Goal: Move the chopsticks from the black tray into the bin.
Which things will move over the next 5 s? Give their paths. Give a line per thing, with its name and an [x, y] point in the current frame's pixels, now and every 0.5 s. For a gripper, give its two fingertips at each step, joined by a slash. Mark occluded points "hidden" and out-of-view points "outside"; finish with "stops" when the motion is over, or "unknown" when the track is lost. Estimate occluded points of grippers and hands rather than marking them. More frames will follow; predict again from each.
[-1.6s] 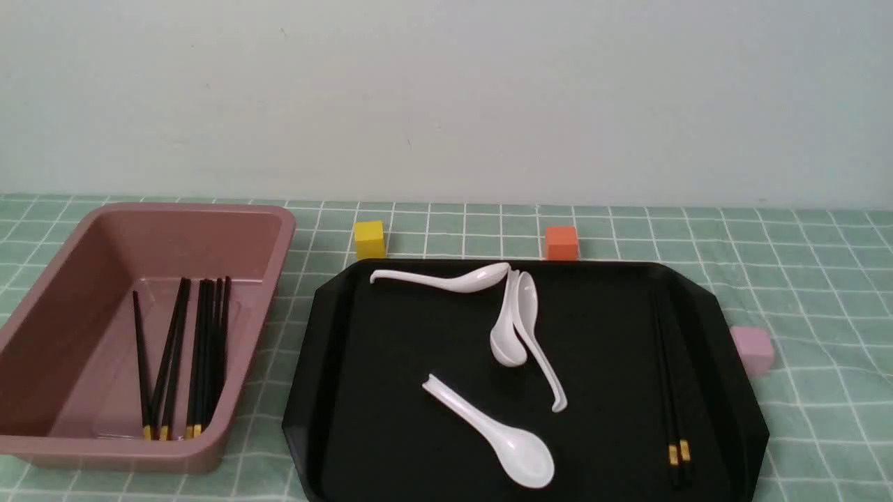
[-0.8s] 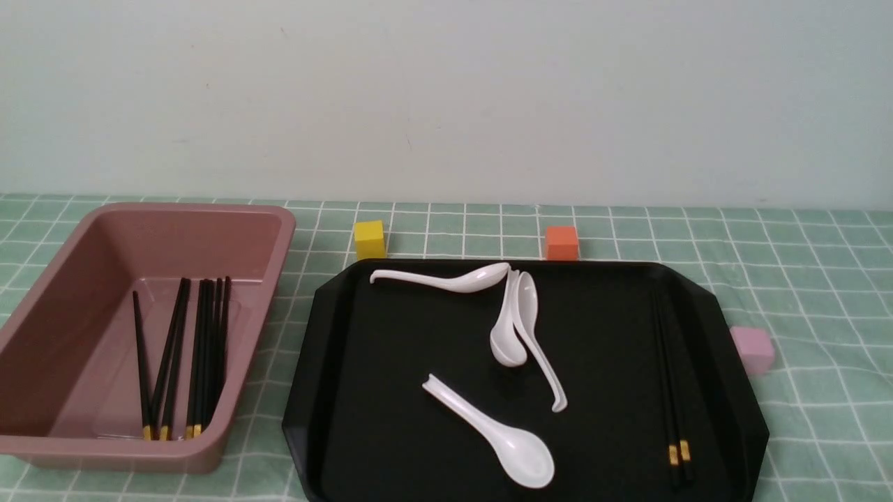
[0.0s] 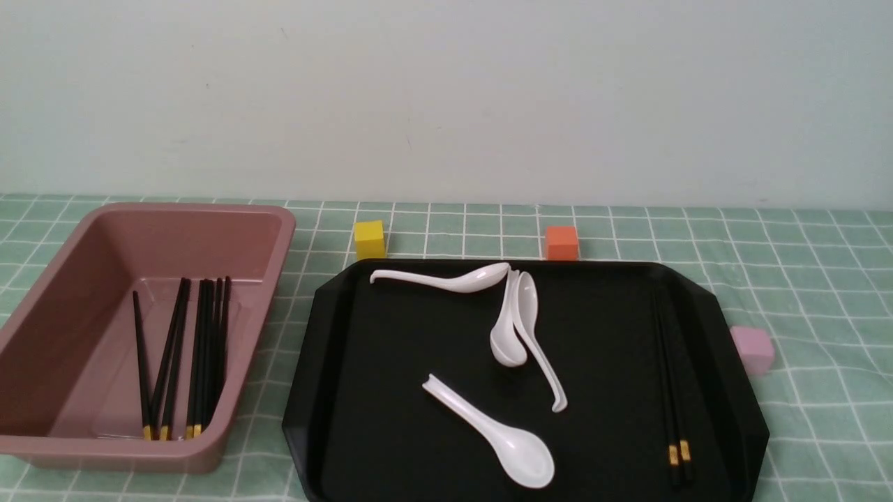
black chopstick with gold band: [664, 388] [664, 388] [664, 388] [664, 388] [664, 388] [664, 388] [664, 388] [678, 385] [574, 297] [342, 230] [153, 255]
black chopstick with gold band: [674, 385] [674, 385] [674, 385] [674, 385] [674, 385] [674, 385] [674, 385] [683, 383] [578, 295] [347, 230] [161, 254]
robot's right gripper: outside outside outside [815, 383]/[816, 383] [687, 424]/[696, 423] [666, 427]/[700, 427] [661, 446]/[693, 446] [671, 447]/[688, 447] [636, 367]/[654, 369] [283, 328]/[303, 328] [156, 318]/[174, 318]

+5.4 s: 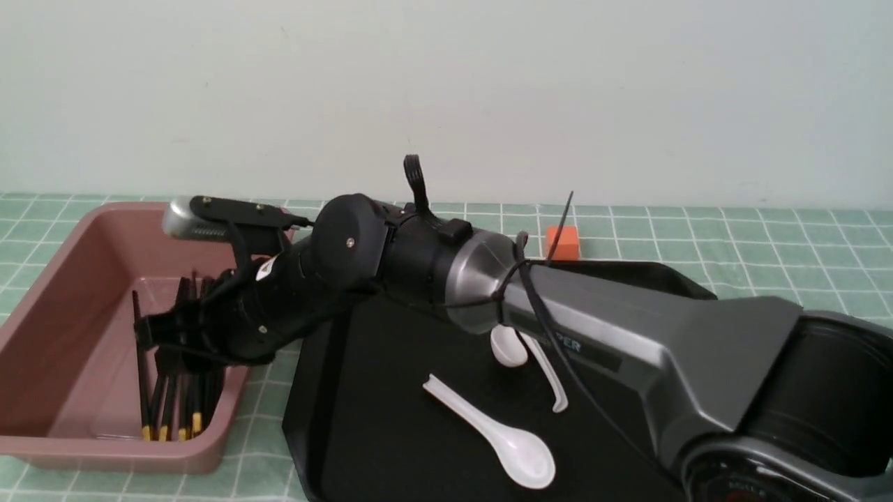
robot's right gripper: [162, 361]/[197, 358] [292, 313]/[310, 308] [584, 91]/[589, 89] outside outside outside outside outside outside outside outside

